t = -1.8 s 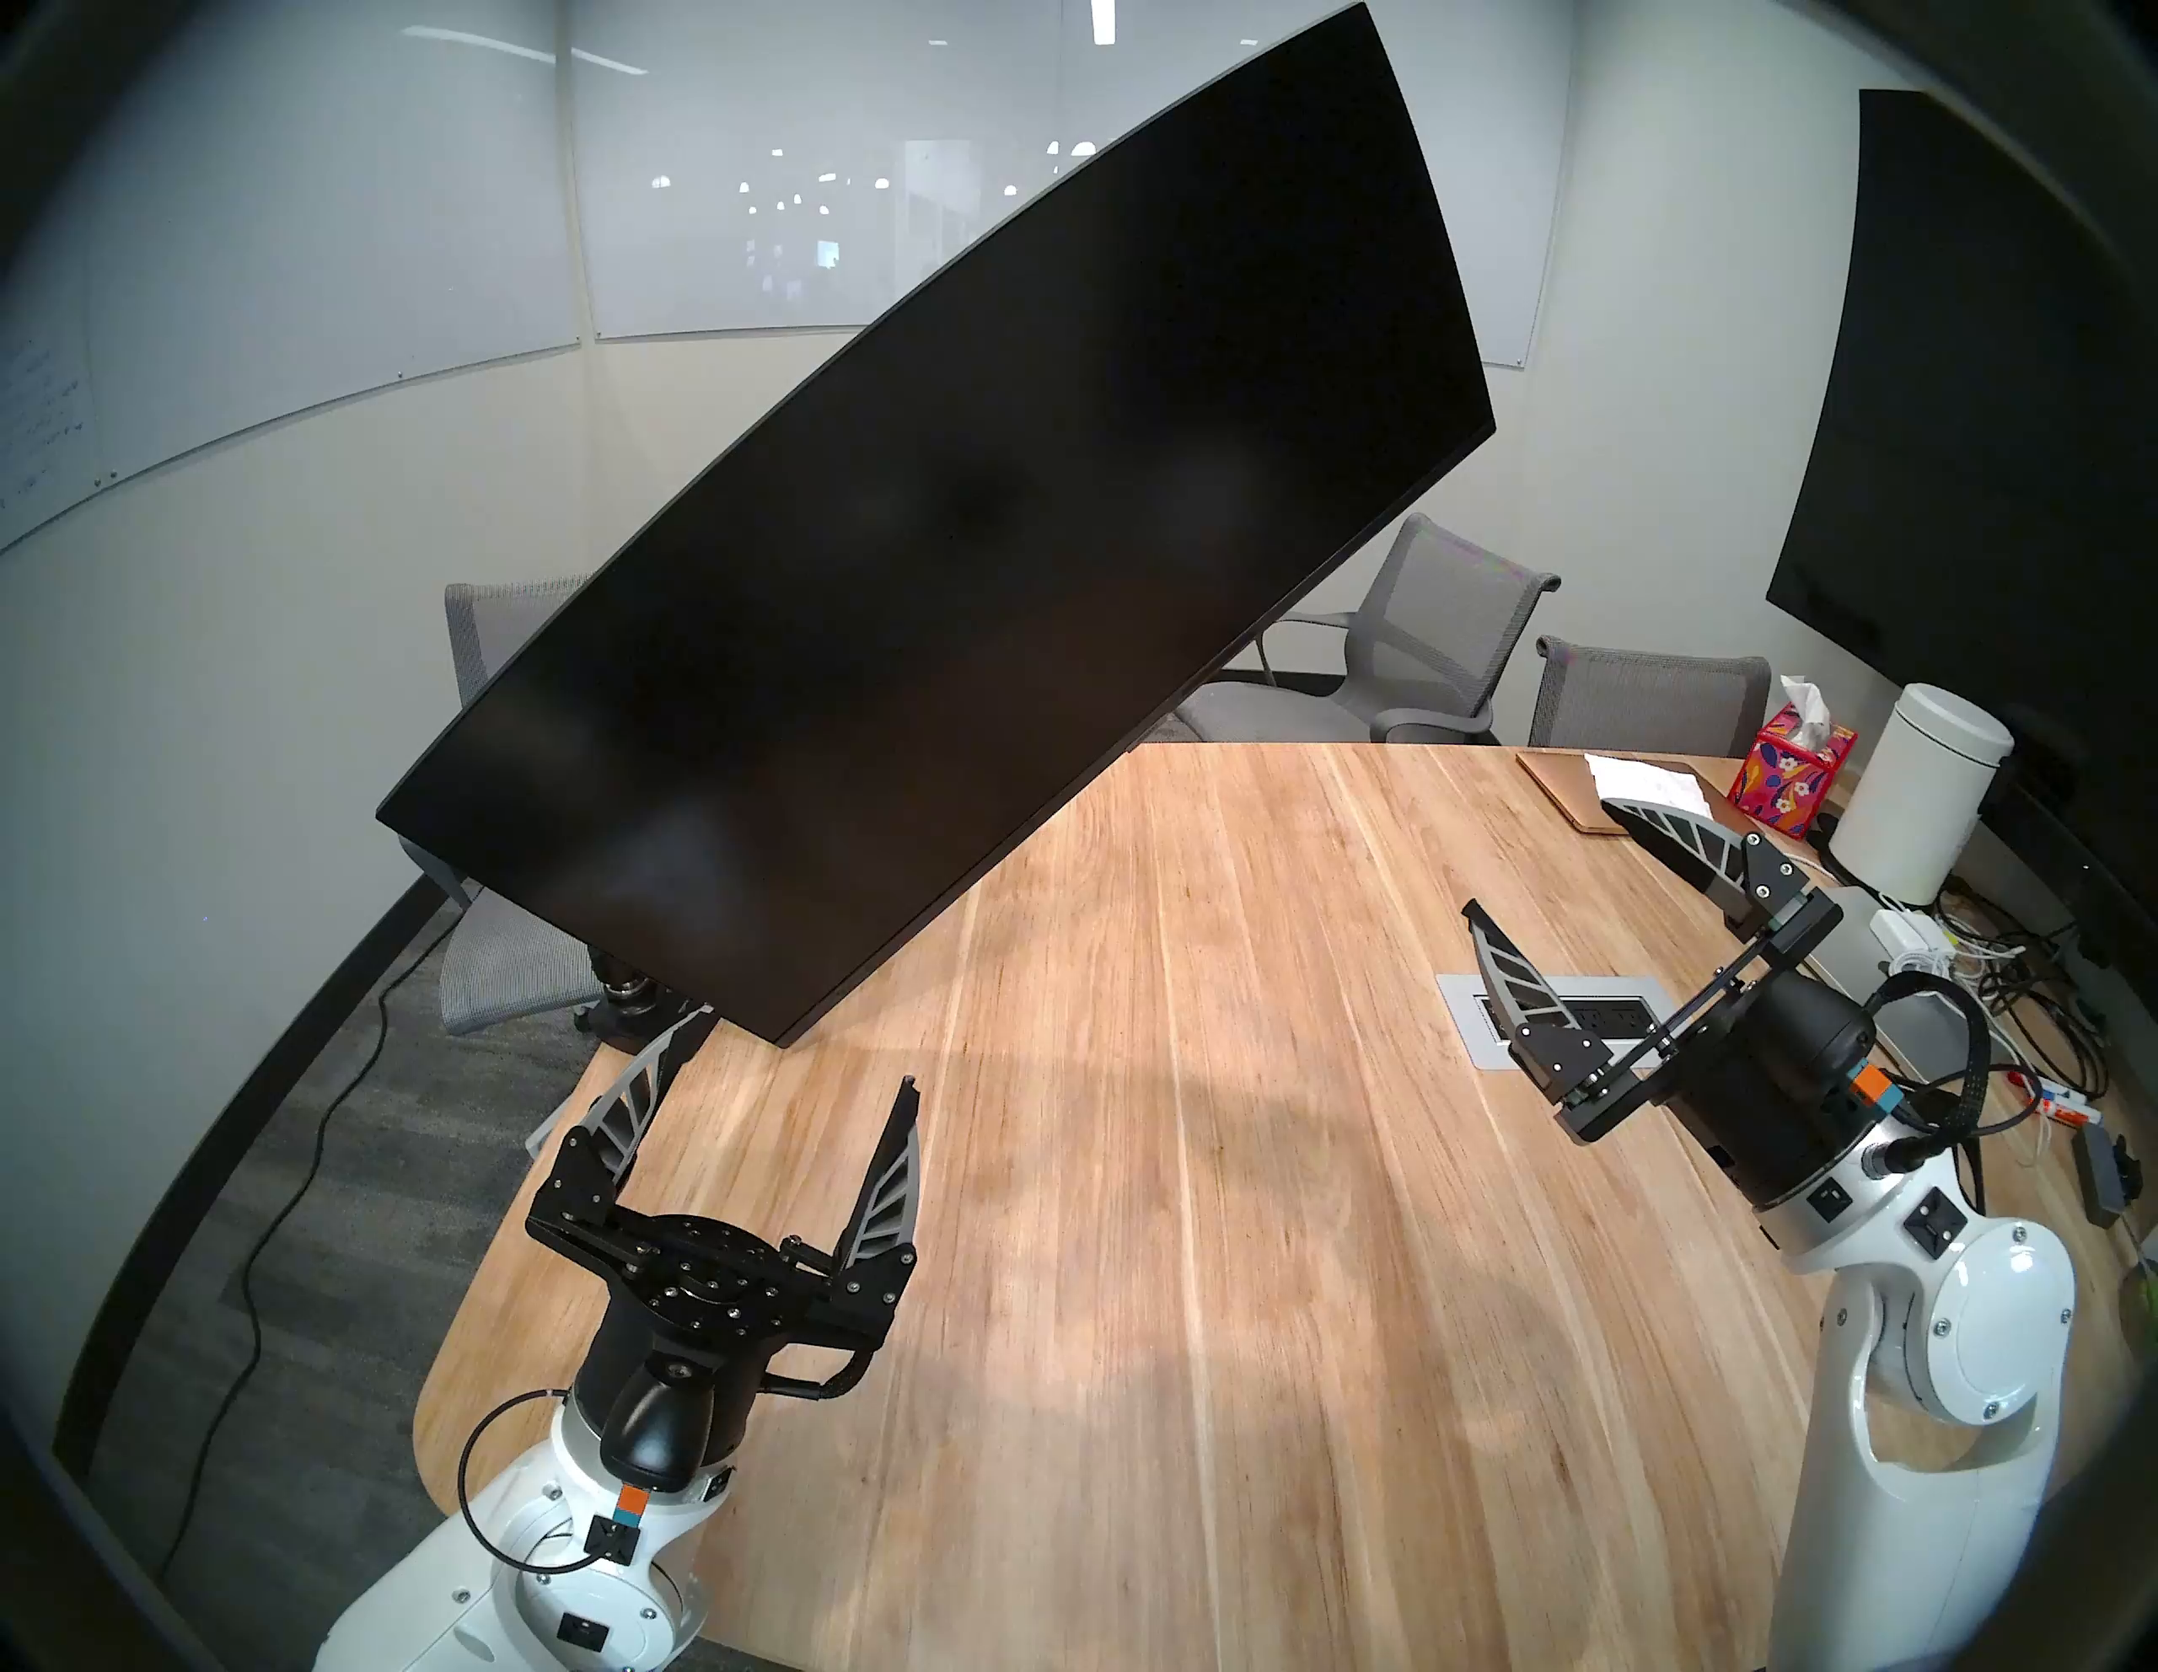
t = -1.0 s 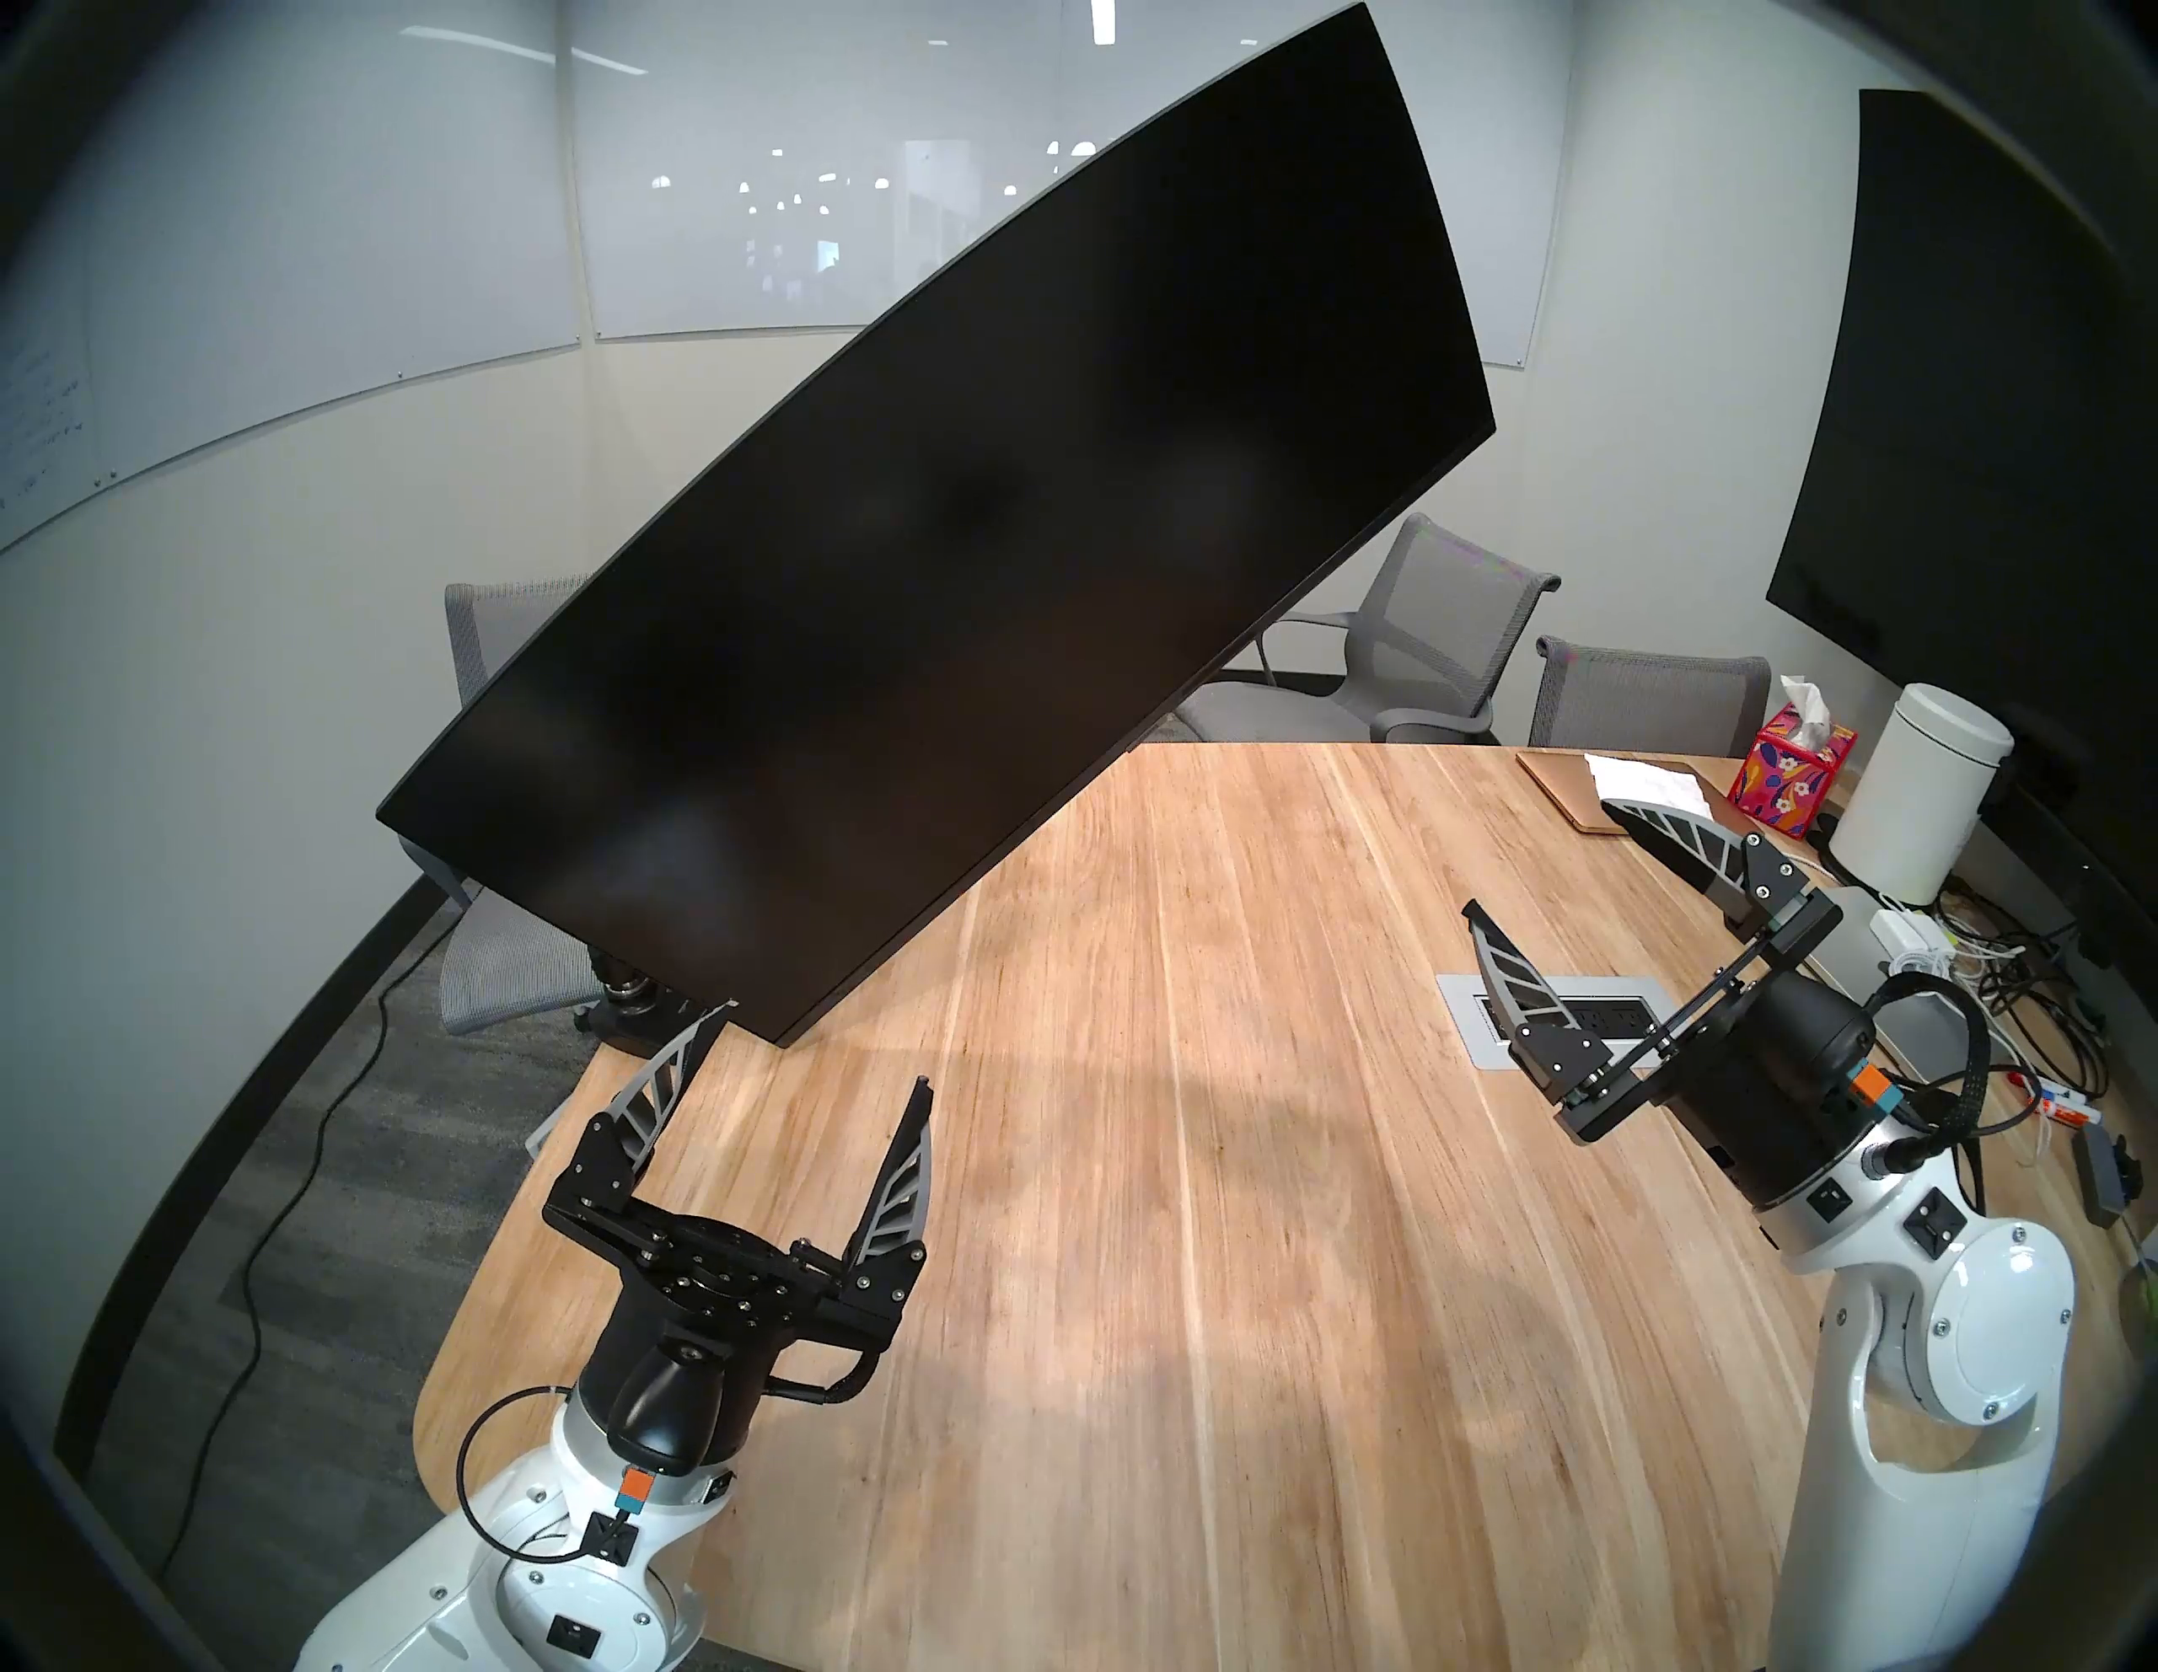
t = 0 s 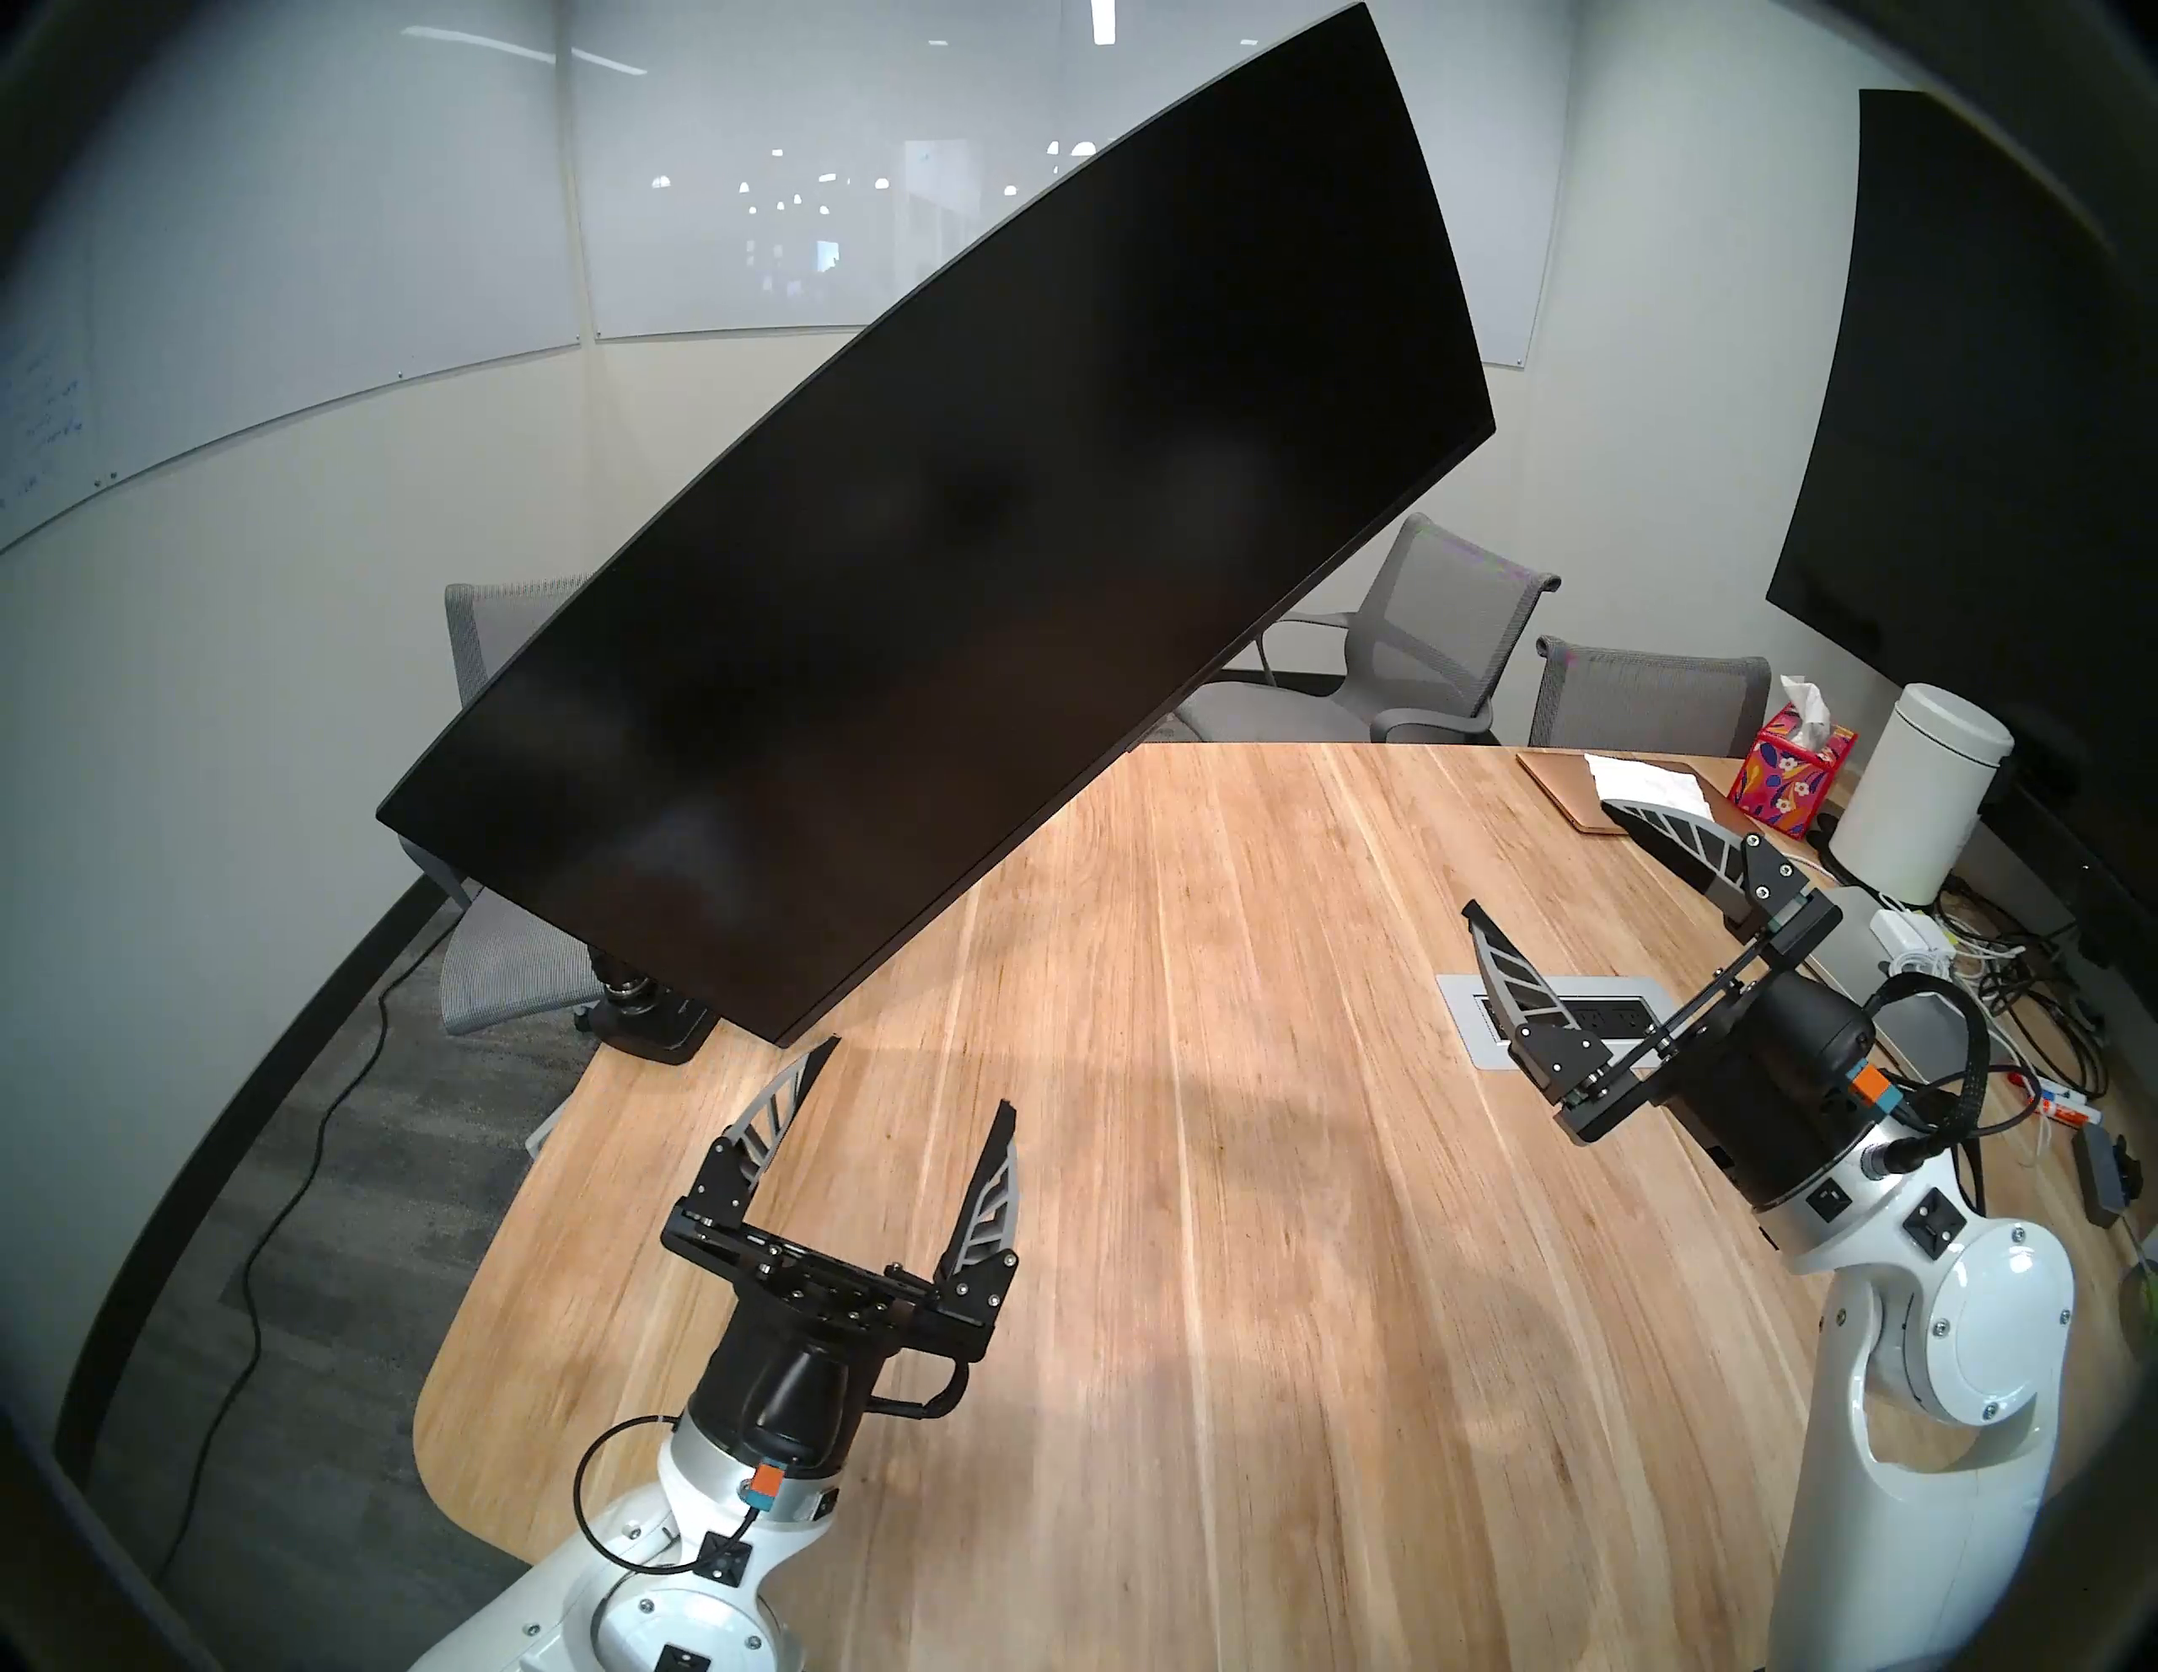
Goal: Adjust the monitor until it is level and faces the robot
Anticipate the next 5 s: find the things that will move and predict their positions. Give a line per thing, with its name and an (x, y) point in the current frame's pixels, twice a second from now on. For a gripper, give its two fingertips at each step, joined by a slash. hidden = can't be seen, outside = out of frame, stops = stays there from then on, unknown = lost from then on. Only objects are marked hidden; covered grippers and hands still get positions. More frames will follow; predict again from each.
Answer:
robot's left gripper: (847, 1036)/(1005, 1101) (859, 1009)/(1021, 1060) (848, 1036)/(1004, 1079) (813, 1050)/(955, 1080) (830, 1025)/(970, 1053) (793, 981)/(949, 1016) (789, 985)/(947, 1021) (853, 1021)/(984, 1053) (905, 1014)/(1020, 1041) (919, 1017)/(1028, 1037) (935, 1007)/(1040, 1024)

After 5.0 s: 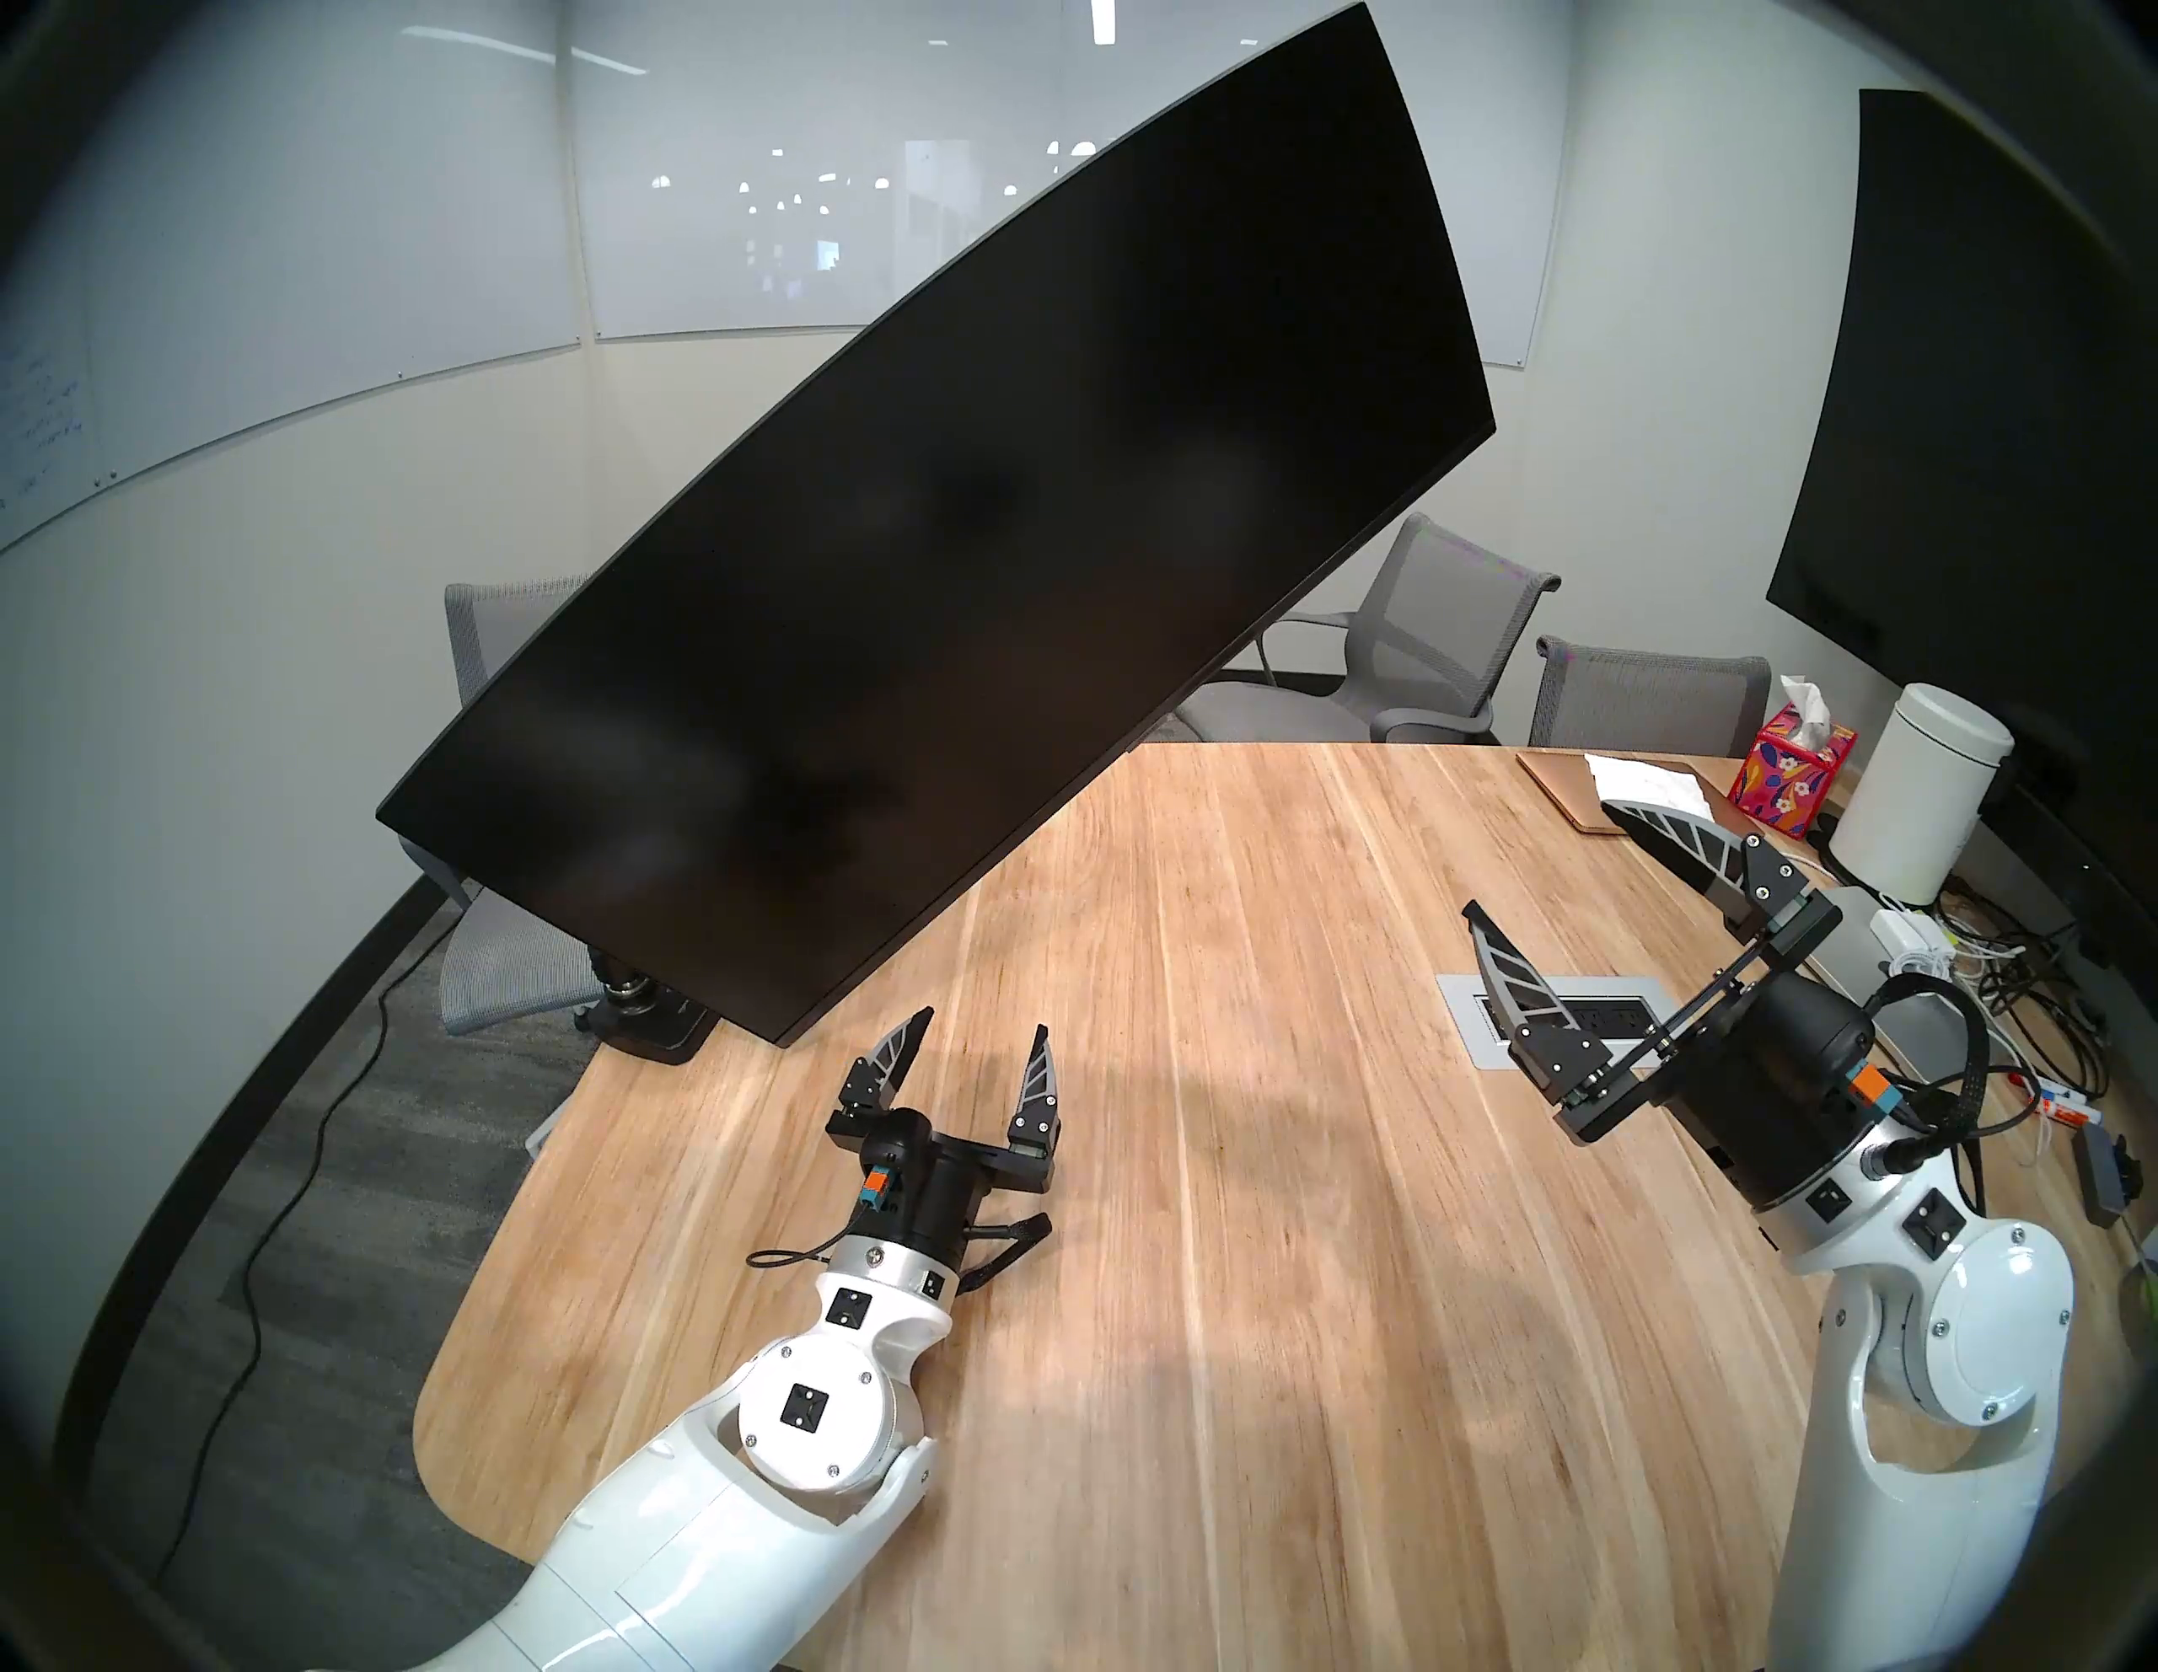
robot's left gripper: (935, 1007)/(1040, 1024) (946, 1003)/(1045, 1017) (954, 1007)/(1050, 1017) (947, 983)/(1040, 981) (923, 983)/(1014, 969) (906, 985)/(996, 965) (907, 980)/(993, 956) (881, 957)/(960, 926) (892, 946)/(974, 911) (875, 959)/(955, 915) (865, 958)/(945, 913)

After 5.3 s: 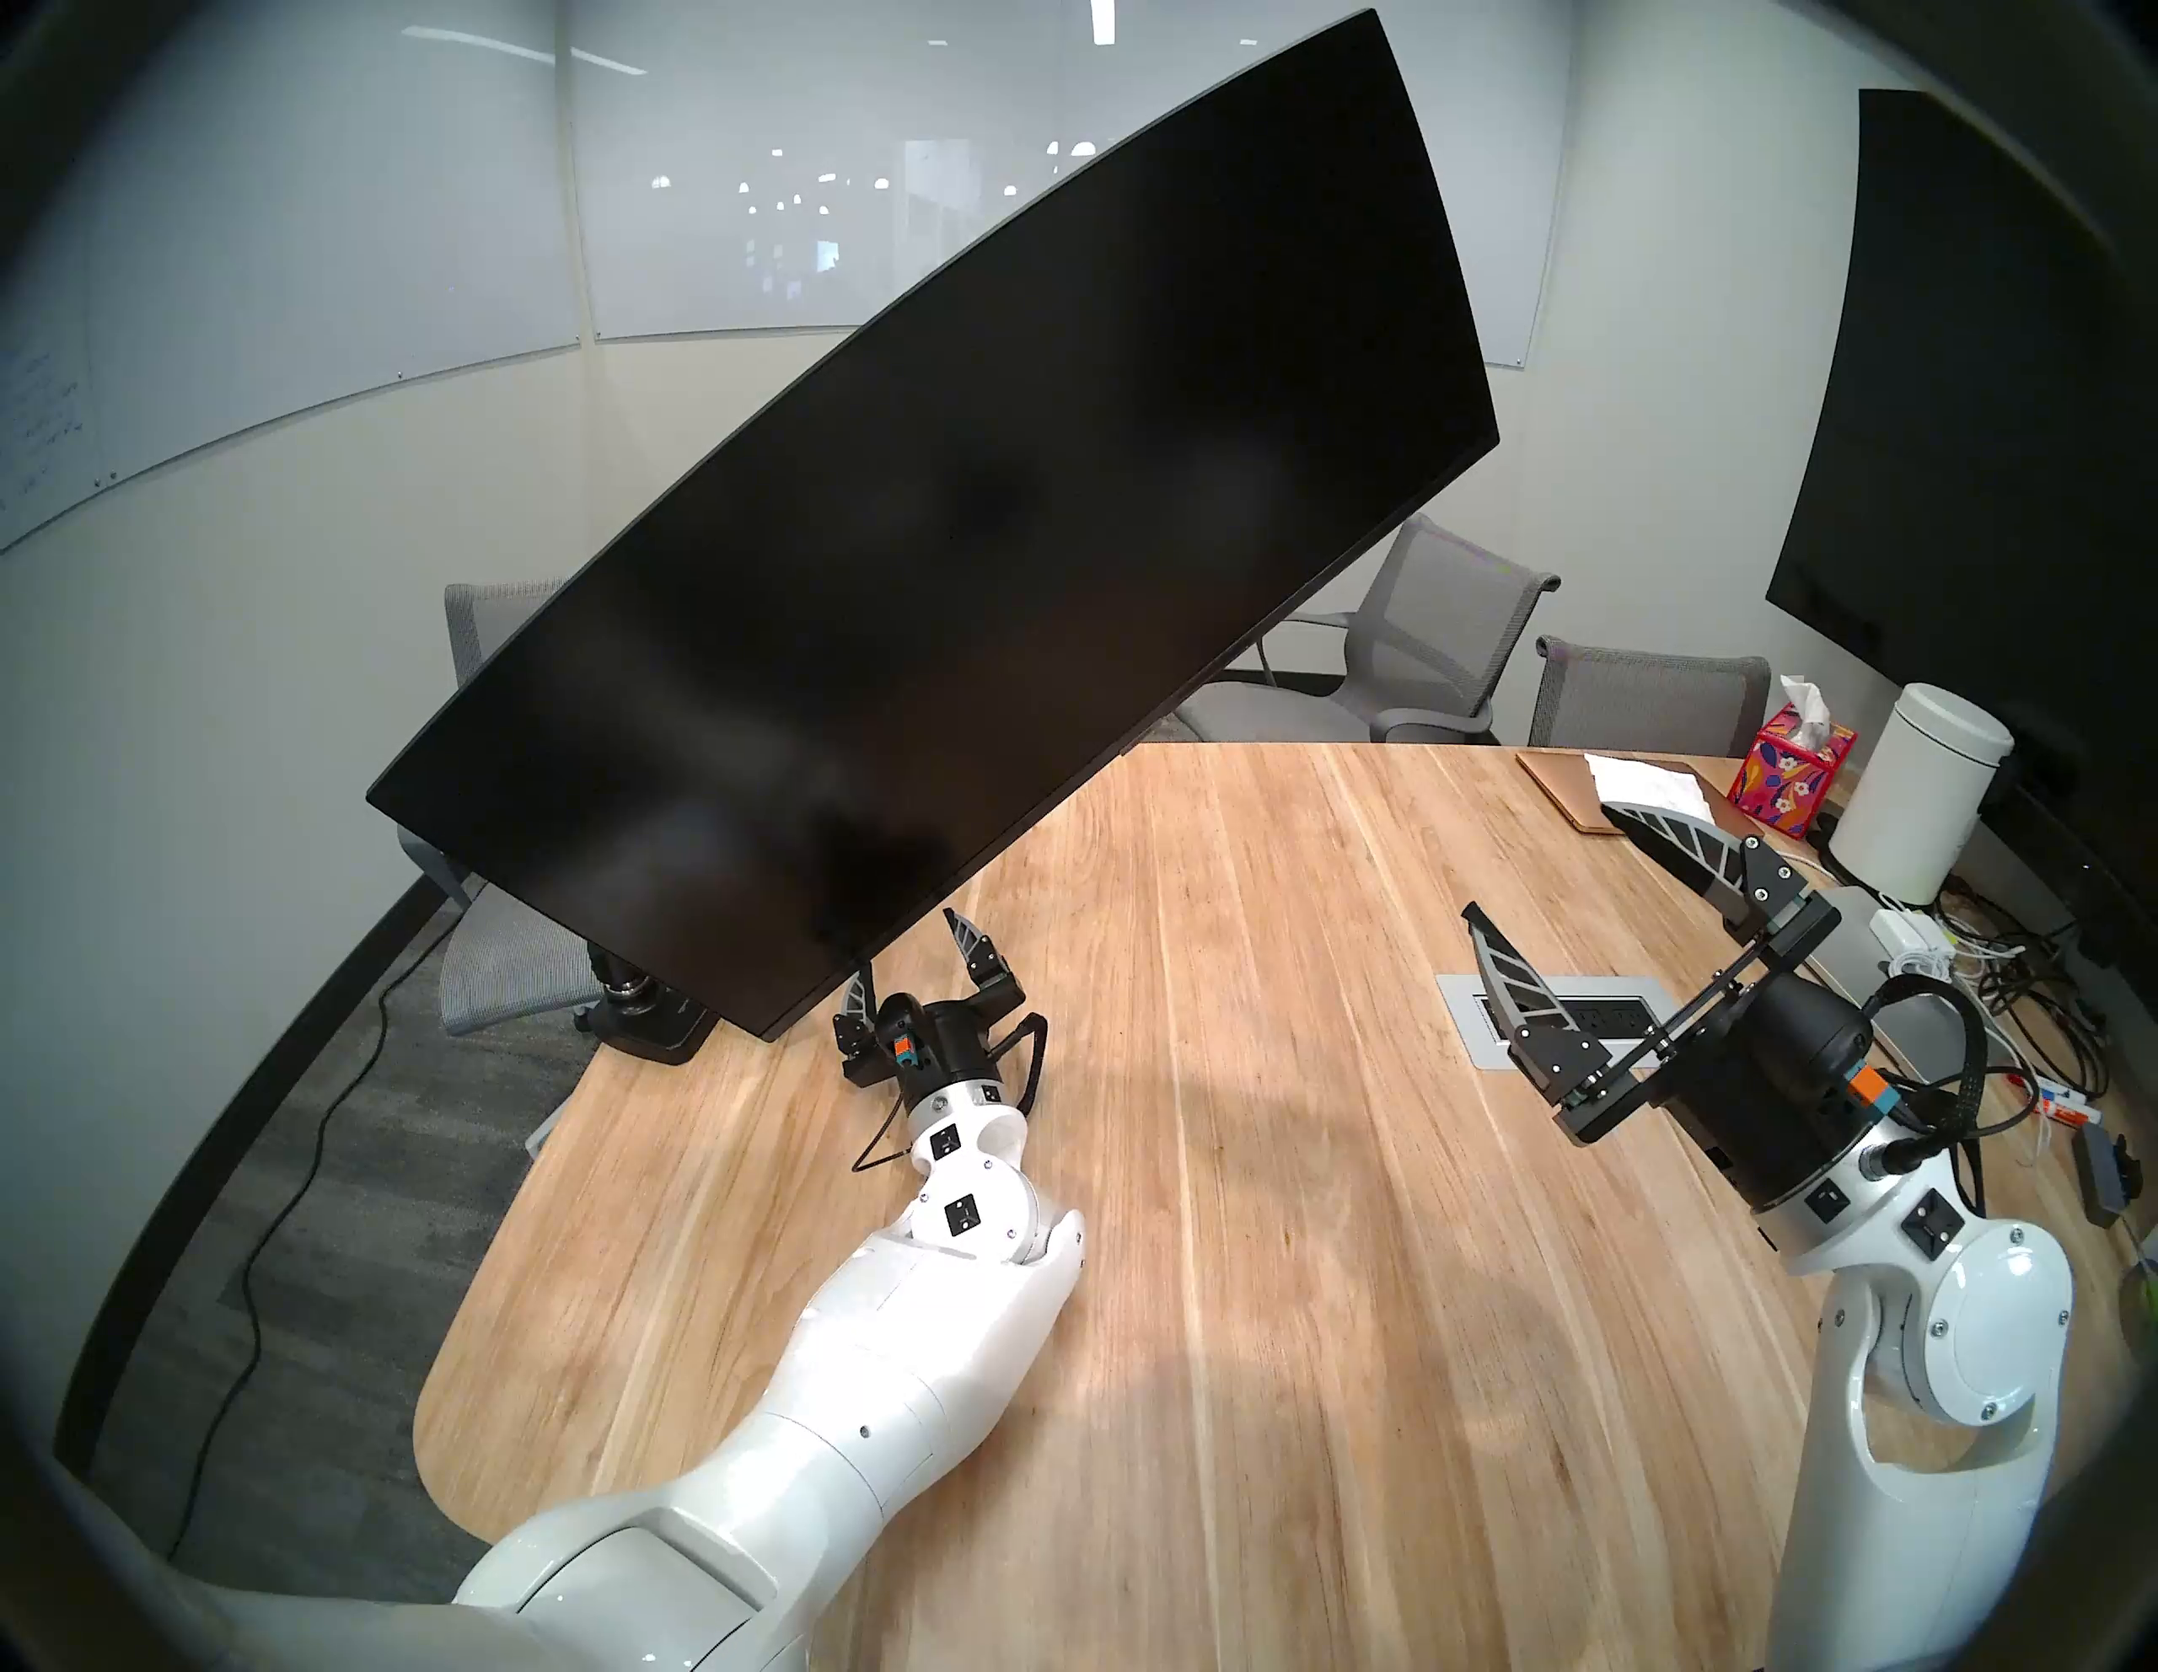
black curved monitor: (971, 546) (964, 546) (951, 546) (934, 549) (917, 553) stops
robot's left gripper: (863, 954)/(944, 910) (852, 945)/(935, 901) (826, 935)/(911, 891) (796, 920)/(886, 879) (768, 909)/(864, 874) (728, 914)/(830, 889) (667, 917)/(772, 897) (657, 911)/(764, 897) (651, 893)/(761, 884) (626, 830)/(742, 822) (610, 757)/(738, 753)

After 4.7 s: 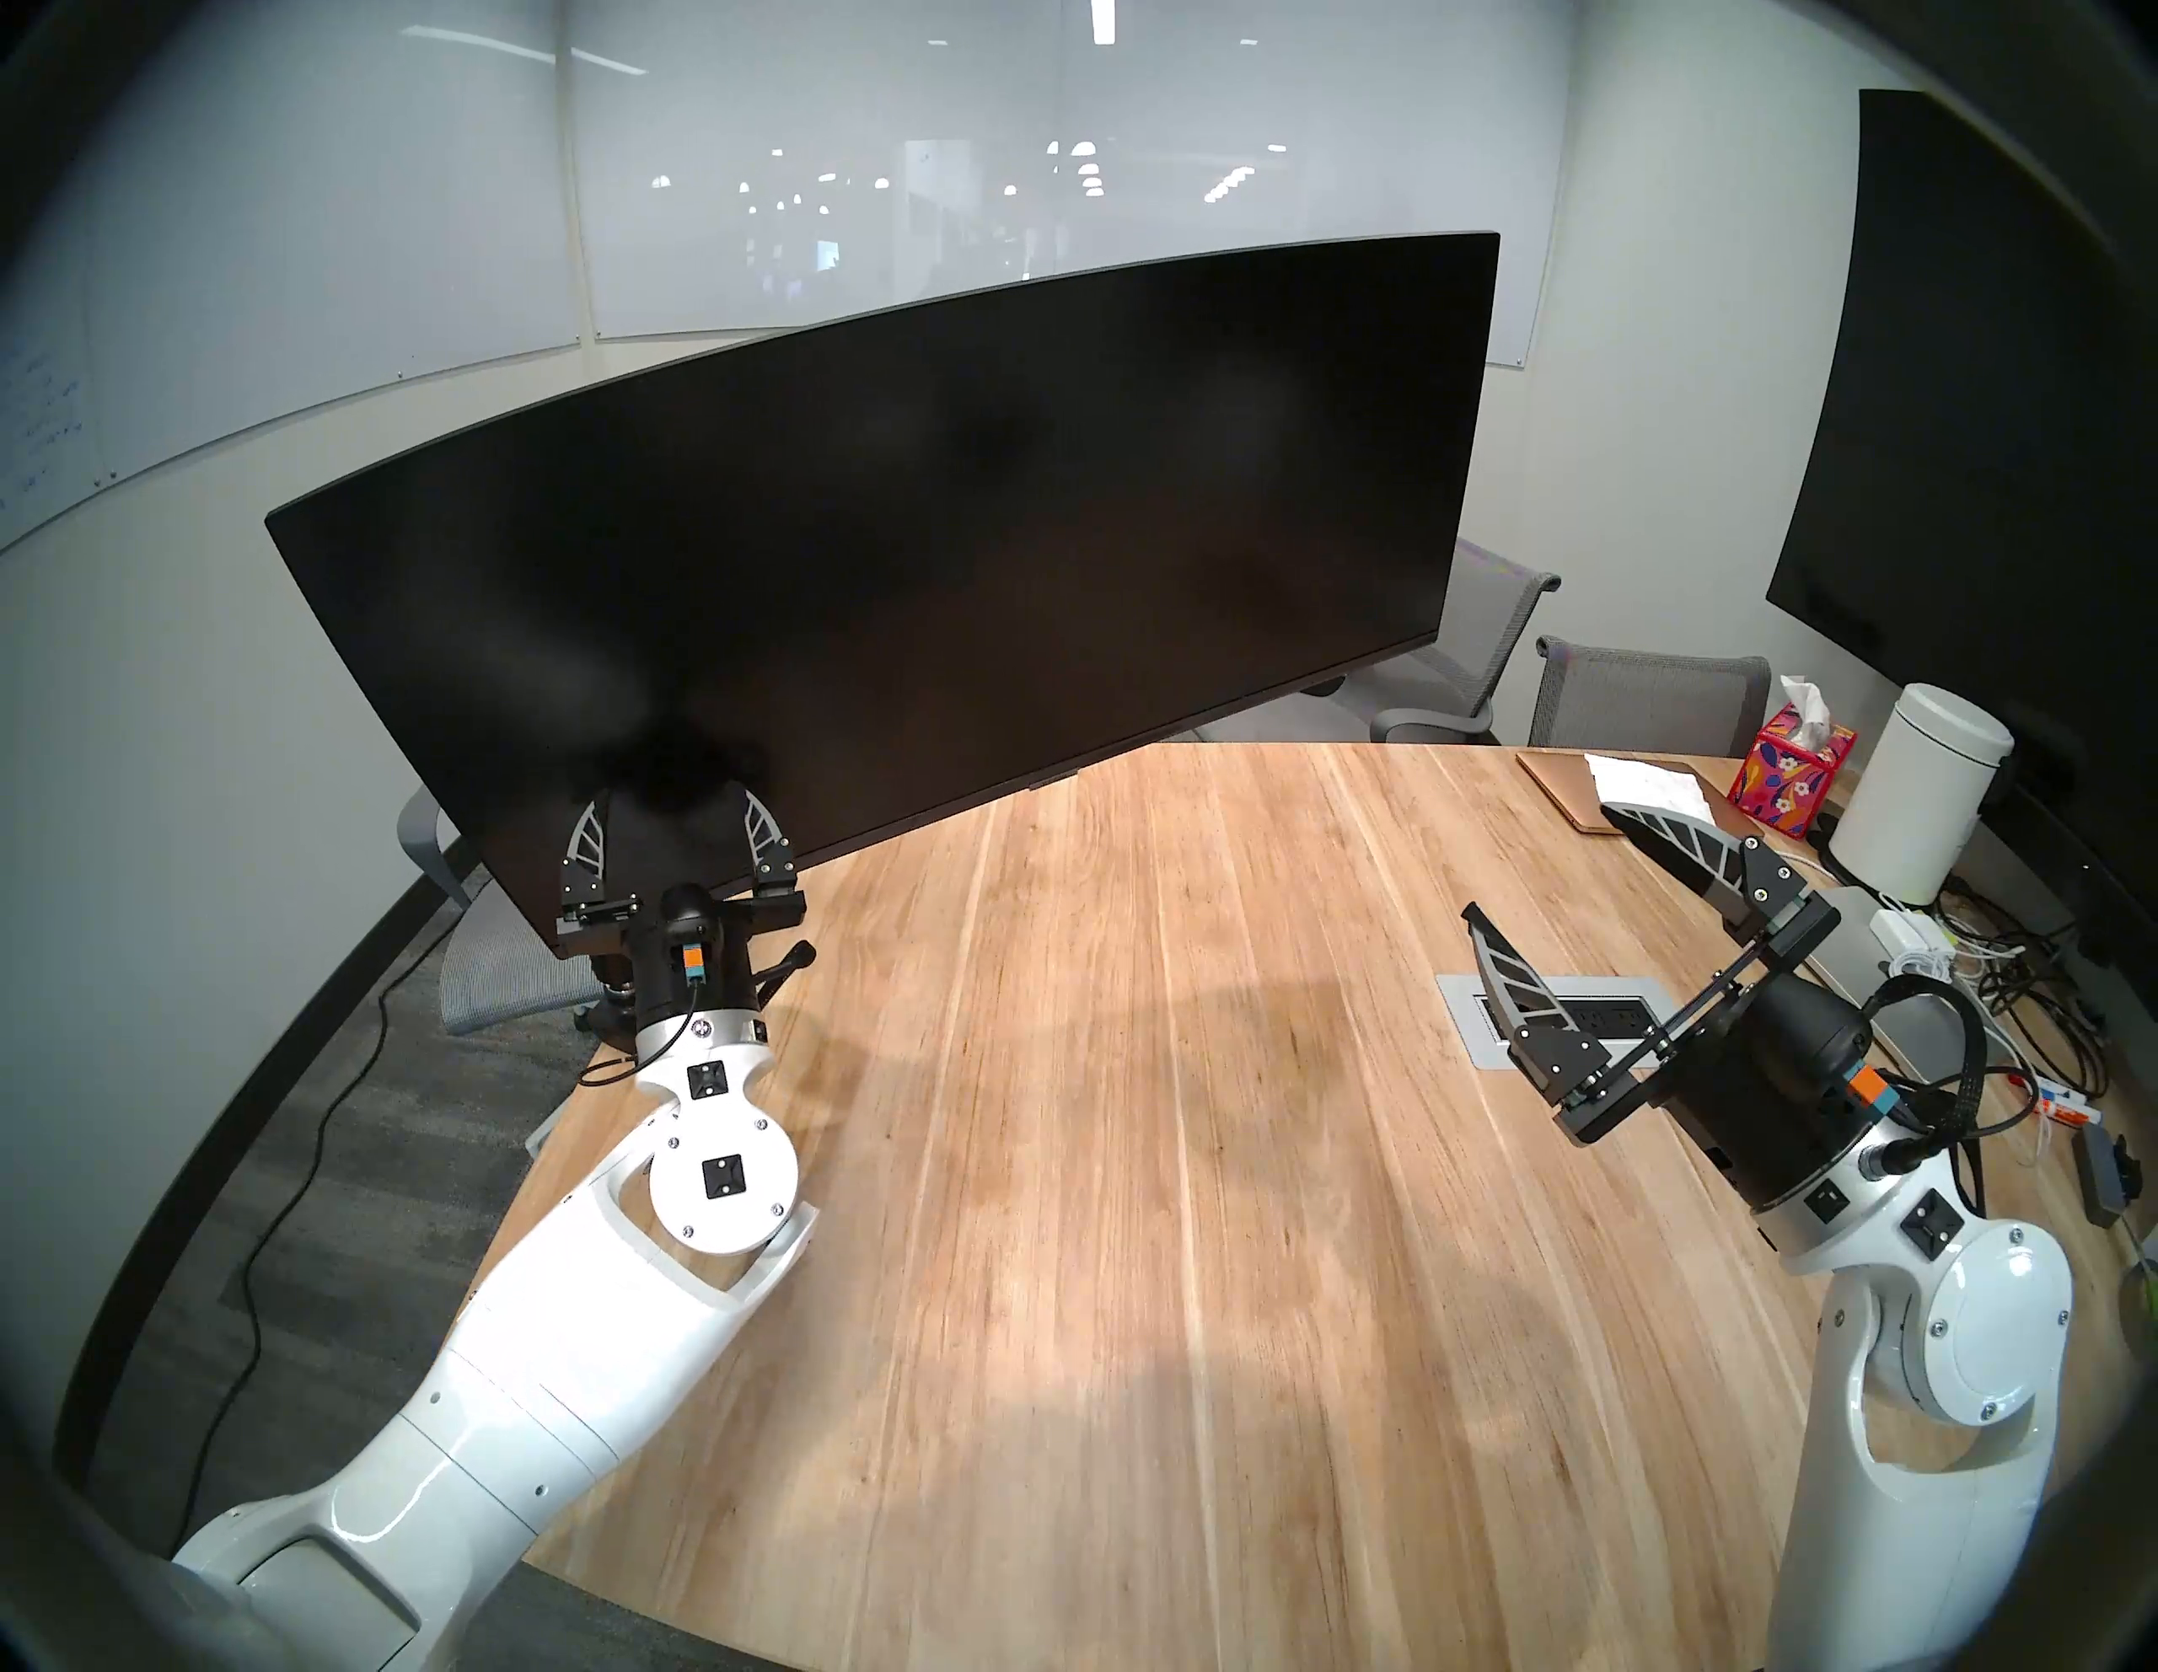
robot's left gripper: (607, 783)/(729, 773) (624, 773)/(752, 773) (660, 821)/(784, 827) (668, 892)/(786, 885) (674, 921)/(789, 906) (657, 946)/(769, 915) (611, 961)/(716, 914) (635, 974)/(739, 931) (652, 930)/(762, 900) (639, 935)/(748, 901) (644, 964)/(748, 923)

